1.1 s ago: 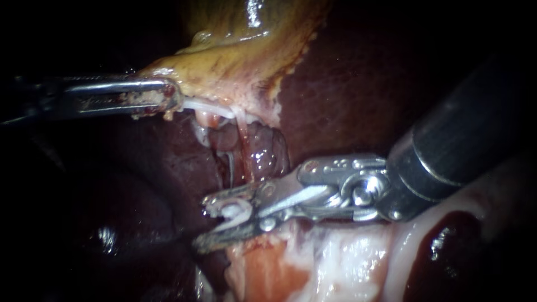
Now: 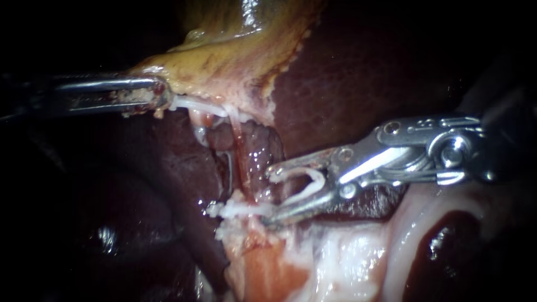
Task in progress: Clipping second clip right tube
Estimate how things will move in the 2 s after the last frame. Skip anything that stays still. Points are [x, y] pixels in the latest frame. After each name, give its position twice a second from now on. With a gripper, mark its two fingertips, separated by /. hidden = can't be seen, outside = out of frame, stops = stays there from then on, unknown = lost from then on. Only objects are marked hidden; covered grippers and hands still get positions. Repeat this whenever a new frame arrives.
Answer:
white plastic surgical clip: [300, 186] [279, 197] [257, 207] [240, 218] [243, 228]
right gripper: [268, 174]/[262, 221] [247, 184]/[241, 230] [225, 194]/[219, 239] [208, 205]/[203, 249] [207, 217]/[206, 263]

